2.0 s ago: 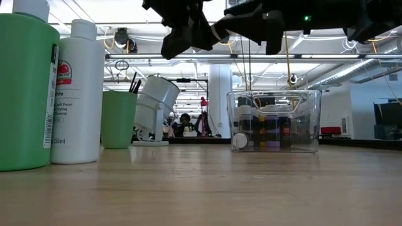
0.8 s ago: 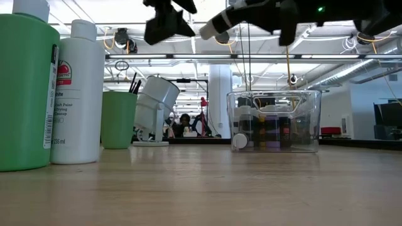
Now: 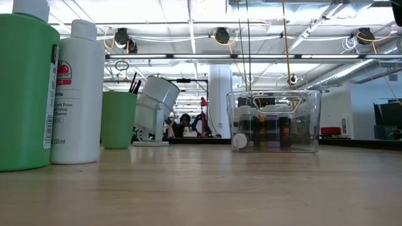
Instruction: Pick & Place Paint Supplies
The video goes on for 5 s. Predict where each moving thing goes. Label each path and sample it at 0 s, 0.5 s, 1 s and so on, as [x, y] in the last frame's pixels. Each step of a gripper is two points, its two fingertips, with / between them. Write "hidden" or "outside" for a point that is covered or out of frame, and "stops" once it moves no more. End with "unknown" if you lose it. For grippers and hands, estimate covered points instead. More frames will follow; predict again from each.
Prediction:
small black-and-white paint bottle: hidden hidden hidden hidden hidden hidden hidden hidden [228, 4] [236, 35] [244, 88]
robot's left gripper: outside outside outside outside outside outside outside outside outside [210, 4]/outside [243, 68]/[244, 68]
robot's right gripper: outside outside outside outside outside outside outside outside outside [320, 27]/[311, 28] [322, 33]/[321, 33]

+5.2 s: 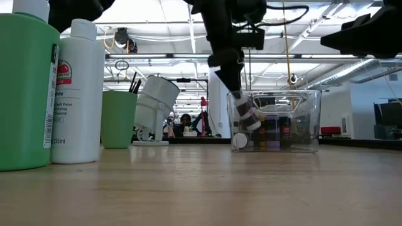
small black-and-white paint bottle: [246, 110] [255, 112] [250, 125] stops
robot's left gripper: [241, 83]/[241, 85] [250, 84]/[249, 86] [244, 99]/[243, 102] [247, 100]/[246, 104] [247, 99]/[247, 102] [247, 100]/[247, 103] [249, 98]/[250, 102] [243, 78]/[244, 84] outside outside outside
robot's right gripper: [322, 34]/[322, 34] [323, 38]/[323, 38] [323, 39]/[323, 39] [324, 38]/[324, 38] [324, 39]/[324, 39] [324, 39]/[324, 39] [324, 39]/[324, 39] [324, 39]/[324, 39] [324, 38]/[324, 38] [323, 39]/[323, 39] outside

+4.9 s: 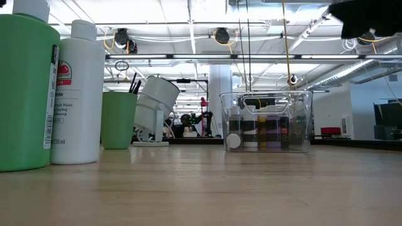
large white paint bottle: [77, 95] [77, 95] [77, 95] [77, 95] [77, 95] [73, 95] [65, 95] [62, 95] [62, 95] [67, 97] [77, 98]
large green paint bottle: [24, 87] [24, 87] [24, 87] [24, 87] [24, 87] [21, 86] [15, 86] stops
robot's left gripper: outside outside [76, 18]/[76, 18] outside [102, 5]/outside [110, 16]/outside [109, 37]/[95, 14] [117, 33]/[98, 8] [94, 48]/[78, 27] [96, 59]/[83, 44] [96, 56]/[90, 49]
robot's right gripper: [324, 7]/[324, 8] [332, 4]/[332, 4] [317, 22]/[317, 22] [316, 21]/[316, 21] [316, 23]/[316, 23] [316, 31]/[316, 31] [316, 39]/[316, 39] [316, 42]/[316, 42] [316, 44]/[316, 44] stops

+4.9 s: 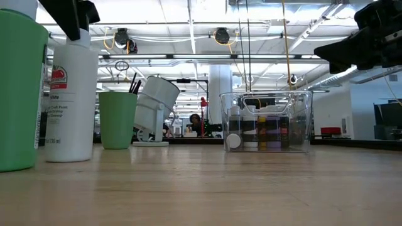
large white paint bottle: [73, 99] [96, 90] [184, 39] [245, 25] [259, 57] [259, 101] [261, 113] [263, 113] stops
robot's left gripper: [97, 57]/[89, 48] [105, 48]/[100, 43] [164, 1]/outside outside [251, 43]/[255, 40] [251, 72]/[255, 70] [258, 75]/[262, 73] [259, 75]/[265, 72] [258, 52]/[262, 48] outside outside
robot's right gripper: [316, 45]/[316, 45] [316, 46]/[316, 46] [316, 46]/[316, 46] [316, 52]/[316, 52] stops

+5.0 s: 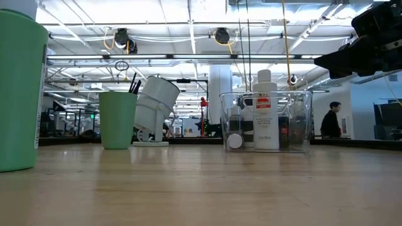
large green paint bottle: [13, 85] [13, 85] [13, 85] [17, 86] [66, 40] [190, 8] [242, 24] [262, 49] [256, 73] [259, 99] [261, 109]
robot's left gripper: outside outside [55, 44]/[6, 3] [58, 49]/[30, 24] [61, 31]/[45, 18] outside outside [252, 6]/[255, 0] [248, 27]/[250, 23] [252, 57]/[255, 54] [256, 69]/[260, 66]

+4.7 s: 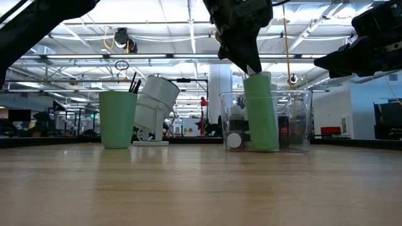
robot's left gripper: [256, 67]/[259, 65] [253, 72]/[262, 66] [220, 30]/[226, 14] [135, 0]/outside [123, 18]/[123, 18] [115, 35]/[115, 35] [105, 36]/[105, 36] [110, 71]/[110, 71] [111, 75]/[111, 75] stops
robot's right gripper: [316, 61]/[316, 61] [316, 61]/[316, 61] [317, 62]/[316, 62] [316, 65]/[316, 65] [317, 43]/[317, 43] [309, 47]/[309, 47] [313, 48]/[313, 48] [312, 49]/[312, 49] [309, 59]/[309, 59] stops

